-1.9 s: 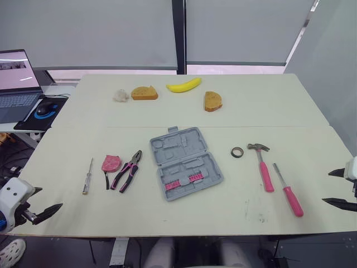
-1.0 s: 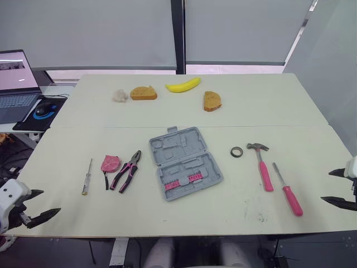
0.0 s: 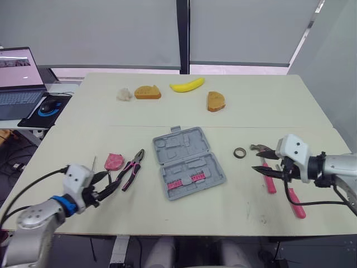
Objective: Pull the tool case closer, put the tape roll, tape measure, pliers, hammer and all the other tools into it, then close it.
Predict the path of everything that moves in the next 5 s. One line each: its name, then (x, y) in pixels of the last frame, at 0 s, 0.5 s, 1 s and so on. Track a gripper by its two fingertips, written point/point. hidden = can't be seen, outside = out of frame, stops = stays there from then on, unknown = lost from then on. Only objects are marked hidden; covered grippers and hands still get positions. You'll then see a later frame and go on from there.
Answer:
grey tool case: (186, 164) (186, 164) (186, 164) (182, 164) (183, 166) (192, 180) (197, 194) (197, 203) (196, 208) stops
left gripper: (109, 171)/(121, 180) (138, 166)/(141, 169) (148, 168)/(149, 169) (149, 170)/(151, 171) (154, 168)/(155, 169) (165, 176)/(166, 178) (168, 188)/(170, 189) (168, 196)/(169, 197) (167, 201)/(168, 202) (164, 202)/(165, 204) (129, 196)/(136, 199)
right gripper: (255, 155)/(251, 167) (233, 154)/(231, 155) (213, 149)/(212, 150) (205, 150)/(205, 152) (204, 154)/(203, 155) (216, 173)/(215, 174) (223, 189)/(222, 190) (224, 196)/(222, 197) (224, 200)/(223, 201) (228, 201)/(227, 202) (255, 194)/(251, 198)

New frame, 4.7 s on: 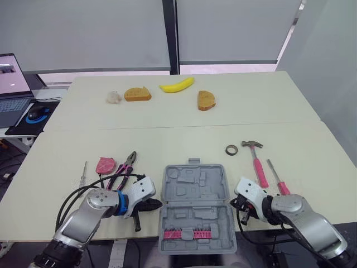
black tape roll: (231, 150) (231, 150) (231, 150) (231, 150) (231, 150) (231, 150) (231, 150) (230, 149) (211, 150) (181, 162) (171, 171)
left gripper: (162, 203)/(163, 204) (107, 191)/(117, 196) (72, 180)/(88, 189) (112, 168)/(123, 185) (152, 157)/(158, 182) (168, 158)/(172, 185) (173, 157)/(176, 185) (174, 154)/(178, 183) (160, 156)/(163, 184) (141, 166)/(144, 194) (139, 169)/(141, 198)
right gripper: (230, 201)/(229, 203) (271, 190)/(266, 196) (299, 179)/(290, 188) (277, 171)/(268, 178) (255, 162)/(245, 169) (237, 152)/(229, 161) (229, 147)/(224, 155) (227, 147)/(224, 152) (209, 149)/(206, 152) (178, 160)/(176, 164) (169, 169)/(167, 172)

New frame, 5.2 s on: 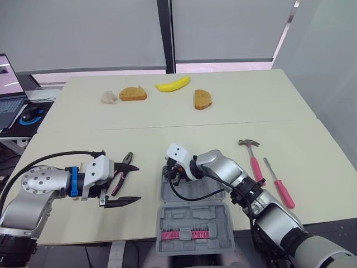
left gripper: (139, 169)/(141, 198) (139, 170)/(141, 199) (139, 168)/(141, 197) (137, 167)/(140, 194) (117, 169)/(126, 192) (97, 171)/(111, 189) (77, 173)/(96, 186) (42, 190)/(62, 203) (42, 194)/(62, 205) (71, 190)/(95, 191) (90, 171)/(107, 171)
right gripper: (168, 170)/(166, 174) (168, 171)/(166, 174) (166, 164)/(162, 173) (168, 173)/(167, 175) (188, 168)/(186, 172) (208, 164)/(205, 169) (228, 160)/(225, 166) (300, 172)/(288, 191) (297, 164)/(286, 189) (224, 155)/(221, 188) (210, 159)/(208, 191)

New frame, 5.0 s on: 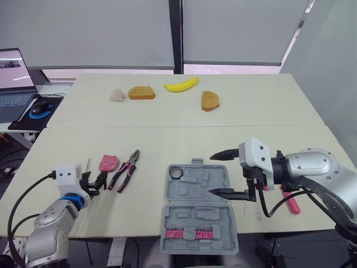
pink tape measure: (109, 164) (109, 164) (110, 163) (106, 169) (97, 189) (92, 202) (90, 206) (89, 208) (88, 209) (88, 210) (85, 212)
left gripper: (90, 171)/(107, 171) (96, 173)/(111, 172) (105, 172)/(109, 172) (104, 180)/(106, 181) (93, 203)/(95, 204) (88, 217)/(89, 218) (87, 221)/(89, 222) (85, 224)/(87, 225) (75, 226)/(88, 230) (65, 208)/(80, 224) (69, 200)/(78, 224)
right gripper: (210, 159)/(208, 191) (206, 160)/(205, 193) (206, 160)/(205, 193) (204, 161)/(203, 194) (201, 165)/(201, 199) (195, 170)/(197, 207) (192, 170)/(194, 207) (190, 170)/(193, 206) (189, 170)/(192, 206) (184, 169)/(188, 206) (180, 170)/(184, 207)

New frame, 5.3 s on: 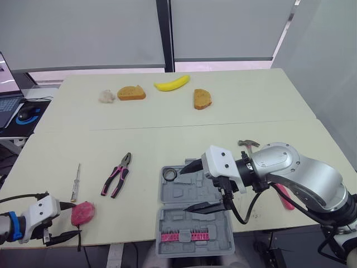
pink tape measure: (83, 213) (85, 214) (89, 217) (89, 217) (90, 217) (108, 207) (138, 192) (164, 180) (177, 181) (181, 180) (182, 180)
left gripper: (76, 205)/(82, 230) (76, 204)/(83, 228) (76, 203)/(83, 228) (80, 205)/(86, 230) (85, 205)/(91, 229) (105, 195)/(110, 218) (136, 180)/(138, 204) (163, 169)/(163, 192) (176, 169)/(176, 193) (181, 168)/(180, 192) (182, 167)/(182, 192)
right gripper: (179, 173)/(183, 210) (179, 174)/(183, 211) (179, 173)/(184, 211) (180, 174)/(185, 211) (181, 176)/(186, 213) (188, 177)/(190, 210) (199, 177)/(196, 205) (204, 177)/(198, 198) (182, 178)/(184, 183) (179, 179)/(182, 181) (182, 179)/(184, 180)

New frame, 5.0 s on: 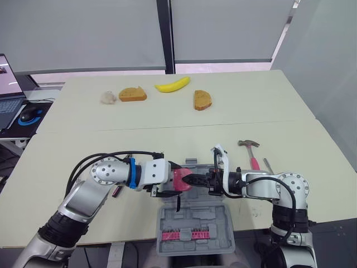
pink tape measure: (182, 180) (207, 181) (269, 223) (260, 218) (251, 213) (247, 210) (250, 210) stops
left gripper: (182, 167)/(182, 192) (164, 173)/(162, 204) (175, 186)/(168, 222) (181, 190)/(174, 227) (187, 194)/(180, 233) (190, 195)/(184, 234) (190, 193)/(184, 230) (192, 194)/(186, 231) stops
right gripper: (182, 179)/(184, 180) (208, 180)/(210, 182) (269, 222)/(271, 224) (260, 217)/(261, 219) (250, 212)/(252, 214) (256, 207)/(252, 213) (275, 202)/(262, 218) (255, 196)/(253, 224) (251, 197)/(249, 222) (248, 197)/(245, 220) (247, 197)/(244, 219)

